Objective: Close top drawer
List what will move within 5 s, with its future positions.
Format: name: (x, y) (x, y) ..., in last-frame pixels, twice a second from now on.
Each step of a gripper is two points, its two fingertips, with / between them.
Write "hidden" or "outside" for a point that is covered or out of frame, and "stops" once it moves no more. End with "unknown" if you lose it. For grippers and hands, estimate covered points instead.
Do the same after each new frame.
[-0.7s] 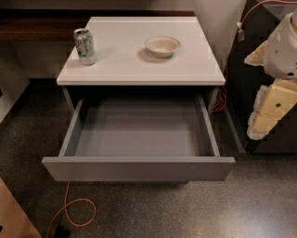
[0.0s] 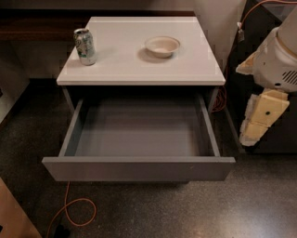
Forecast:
robot gripper with yellow fingers: (237, 70)/(246, 142) (224, 84)/(233, 152) (206, 101)/(219, 167) (194, 114)/(209, 180) (188, 120)/(204, 184) (181, 132)/(194, 185) (174, 151)/(180, 175) (169, 165)/(170, 170) (165, 170)/(167, 175) (162, 173)/(164, 177) (162, 168)/(163, 172)

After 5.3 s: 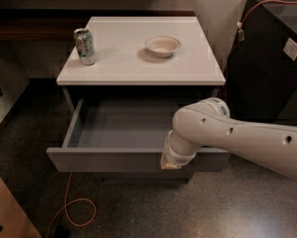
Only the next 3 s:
gray drawer: (140, 129) (140, 123) (141, 116) (141, 111) (141, 106) (141, 102) (141, 98)
robot gripper with yellow fingers: (162, 163)/(164, 167) (165, 154)/(167, 158) (169, 144)/(171, 147) (173, 137)/(174, 141) (176, 131)/(177, 135) (177, 125)/(179, 129) (179, 120)/(180, 124)

